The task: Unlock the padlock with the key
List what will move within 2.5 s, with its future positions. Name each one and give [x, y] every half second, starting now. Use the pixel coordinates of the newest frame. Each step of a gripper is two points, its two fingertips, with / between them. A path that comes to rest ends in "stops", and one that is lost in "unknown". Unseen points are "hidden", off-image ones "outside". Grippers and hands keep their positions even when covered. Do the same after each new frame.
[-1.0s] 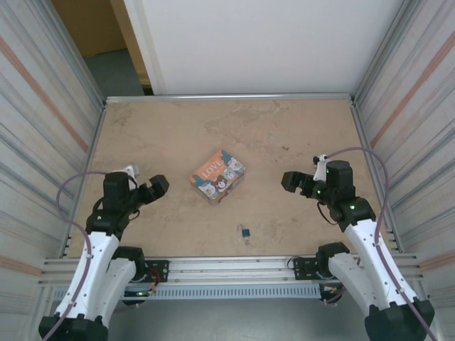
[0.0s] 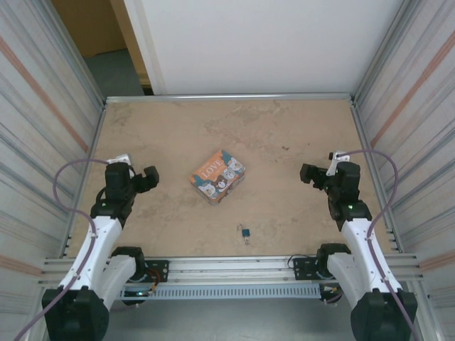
robot's left gripper: [127, 178]/[152, 171] [128, 174]/[153, 169] [130, 172]/[155, 168] [132, 166]/[157, 165] [136, 162]/[160, 162] [141, 163]/[164, 165]
robot's right gripper: [307, 166]/[332, 170] [304, 169]/[328, 173] [301, 161]/[325, 163] [302, 160]/[325, 161] [303, 153]/[326, 154] [303, 155]/[326, 157]

